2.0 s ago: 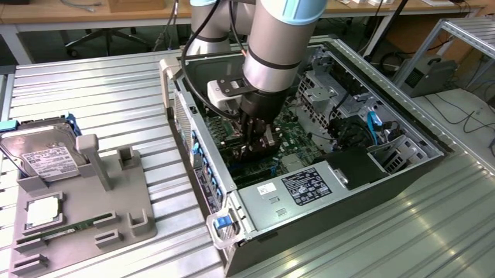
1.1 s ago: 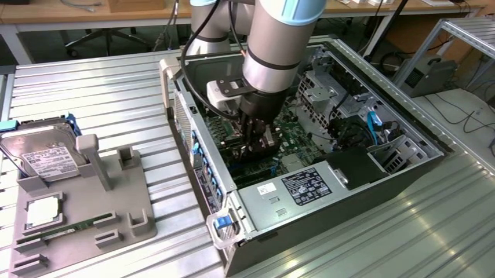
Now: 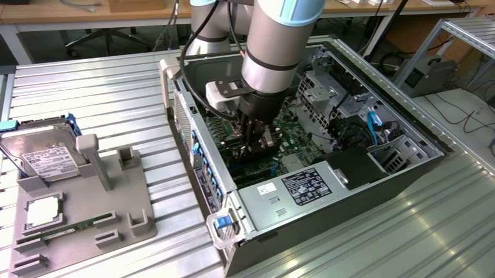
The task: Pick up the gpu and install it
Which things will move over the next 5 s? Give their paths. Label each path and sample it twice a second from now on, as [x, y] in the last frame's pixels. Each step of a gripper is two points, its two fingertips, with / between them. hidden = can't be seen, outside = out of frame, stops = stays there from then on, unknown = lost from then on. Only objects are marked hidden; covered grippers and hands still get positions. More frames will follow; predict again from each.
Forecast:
black robot gripper: [251, 147]/[250, 143] [251, 147]/[250, 143] [251, 147]/[250, 143] [251, 148]/[250, 144] [251, 148]/[250, 144] [252, 148]/[249, 143] [253, 151]/[249, 140] [256, 156]/[246, 136] [257, 156]/[245, 132] [258, 153]/[245, 129] [258, 151]/[246, 127]

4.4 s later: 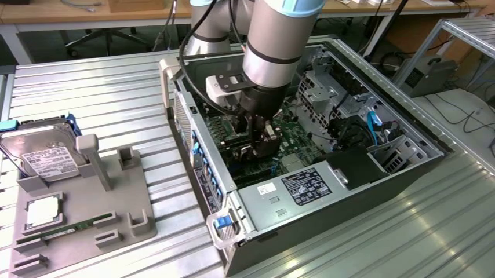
black robot gripper: [258, 154]/[245, 130] [258, 151]/[246, 127] [259, 148]/[246, 124] [260, 144]/[247, 120] [262, 141]/[248, 117] [262, 139]/[249, 115] [262, 139]/[249, 115] [261, 136]/[251, 118] [259, 133]/[253, 122] [257, 130]/[255, 125] [257, 130]/[255, 126]

